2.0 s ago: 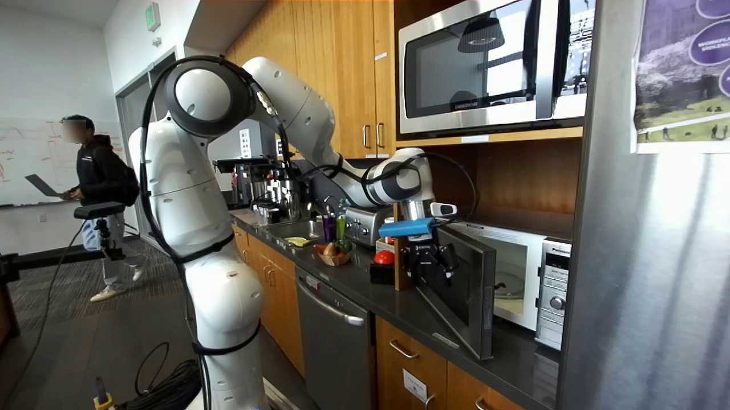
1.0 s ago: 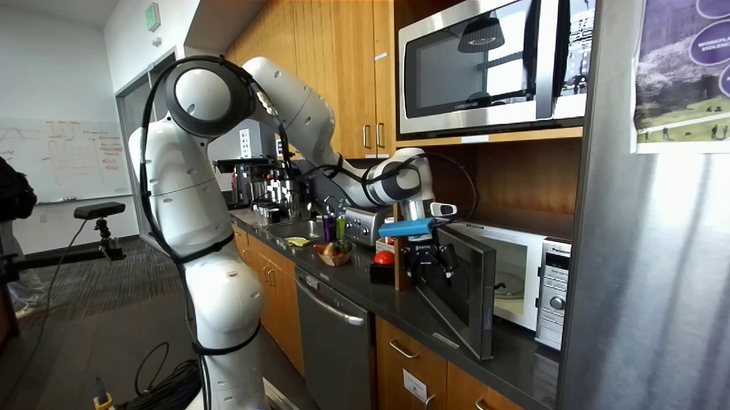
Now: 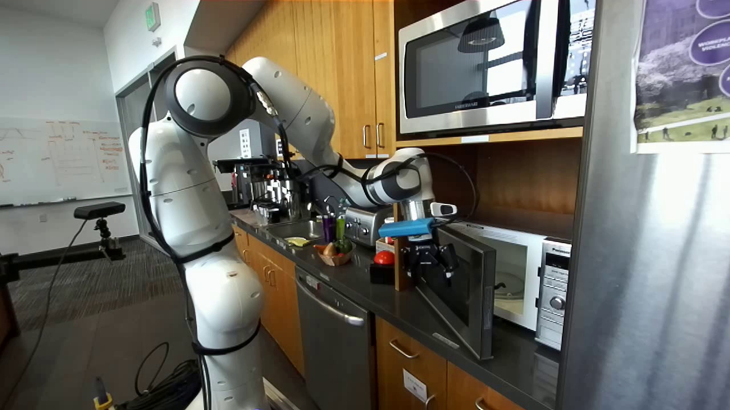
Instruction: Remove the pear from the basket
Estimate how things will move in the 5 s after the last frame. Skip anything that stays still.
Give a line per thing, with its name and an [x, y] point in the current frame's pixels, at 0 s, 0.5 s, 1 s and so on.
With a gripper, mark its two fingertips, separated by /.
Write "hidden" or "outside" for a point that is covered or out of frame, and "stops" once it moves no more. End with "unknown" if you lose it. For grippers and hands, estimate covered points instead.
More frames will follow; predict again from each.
black robot gripper: [414, 285]/[448, 284] [403, 286]/[437, 284] [392, 287]/[426, 285] [379, 288]/[413, 285] [351, 284]/[384, 279] [332, 273]/[362, 268] [328, 265]/[358, 259] [327, 258]/[356, 252] [328, 254]/[358, 248] [329, 250]/[359, 245] [329, 246]/[358, 243]

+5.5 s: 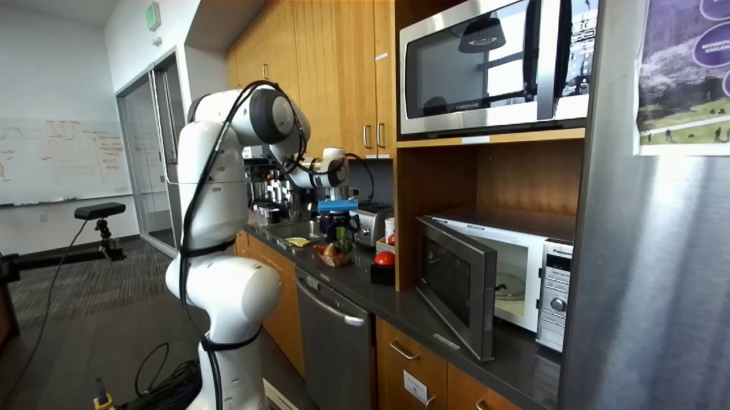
black robot gripper: [326, 244]/[354, 244] [321, 242]/[348, 243] [316, 240]/[344, 243] [312, 240]/[340, 243] [311, 242]/[338, 245] [313, 242]/[340, 245] [318, 242]/[344, 245] [322, 242]/[347, 246] [323, 243]/[348, 246] [323, 241]/[348, 244] [321, 238]/[347, 240]

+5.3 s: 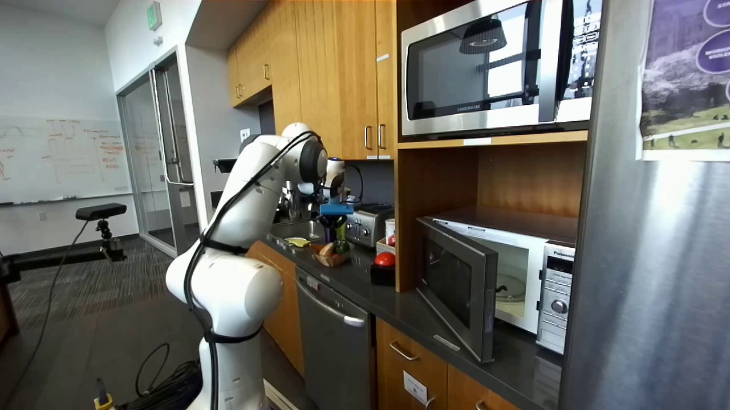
black robot gripper: [321, 236]/[347, 237] [323, 237]/[348, 240] [325, 239]/[350, 243] [320, 241]/[346, 246] [316, 241]/[342, 246] [314, 242]/[341, 248] [316, 243]/[339, 250] [322, 243]/[334, 247] stops

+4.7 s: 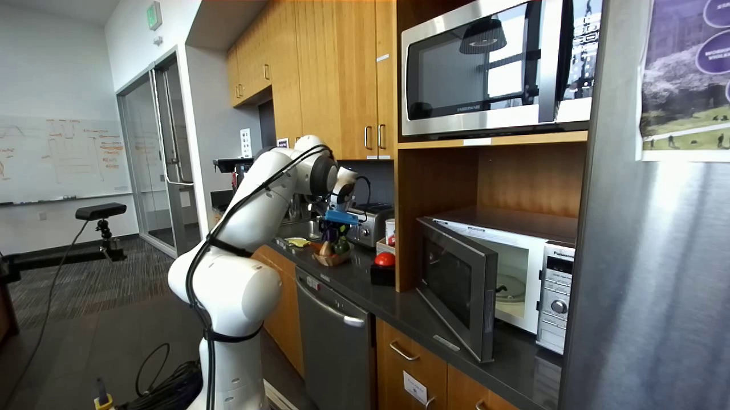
tan pear: [326, 251] [326, 251] [326, 251] [326, 248] [328, 243] [332, 239] [339, 236] [347, 236] [358, 237] [369, 244] [372, 250]
black robot gripper: [325, 243]/[331, 245] [325, 243]/[331, 245] [325, 241]/[331, 244] [325, 239]/[331, 241] [326, 234]/[332, 236] [331, 230]/[336, 231] [337, 227]/[343, 228] [345, 227]/[351, 227] [355, 228]/[360, 228] [365, 235]/[371, 235] [369, 241]/[376, 241]

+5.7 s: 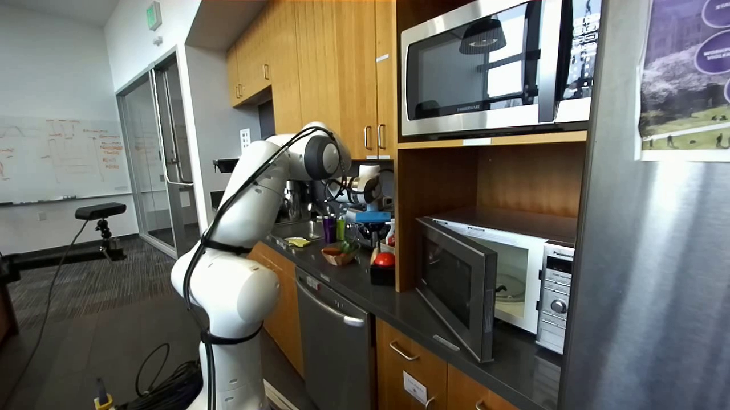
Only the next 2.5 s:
black robot gripper: [373, 249]/[381, 249] [364, 246]/[389, 243] [359, 241]/[387, 239] [351, 248]/[380, 247] [351, 257]/[381, 256] [352, 266]/[382, 265]

